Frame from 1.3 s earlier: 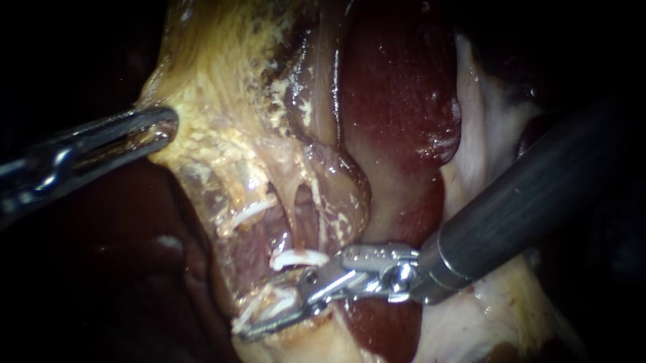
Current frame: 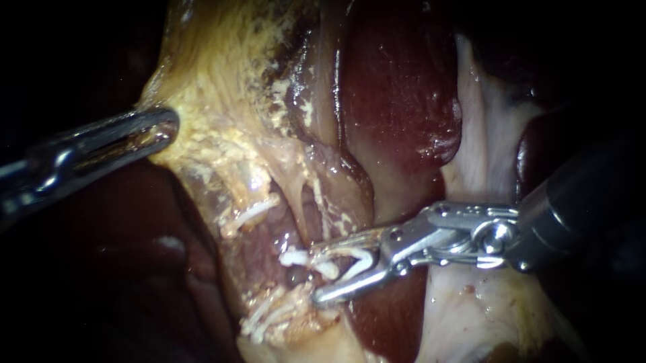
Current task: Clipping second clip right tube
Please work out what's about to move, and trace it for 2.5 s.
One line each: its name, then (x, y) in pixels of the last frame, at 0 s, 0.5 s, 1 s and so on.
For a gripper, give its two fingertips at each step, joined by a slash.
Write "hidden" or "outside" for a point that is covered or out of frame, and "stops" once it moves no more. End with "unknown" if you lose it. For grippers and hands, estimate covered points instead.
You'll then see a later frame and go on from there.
white surgical clip: (348, 265) (357, 243) (333, 244) (315, 249) (306, 251) (297, 252)
right gripper: (315, 299)/(311, 251) (326, 278)/(320, 232) (303, 276)/(296, 236) (285, 276)/(278, 244) (275, 269)/(271, 248) (264, 263)/(263, 253)

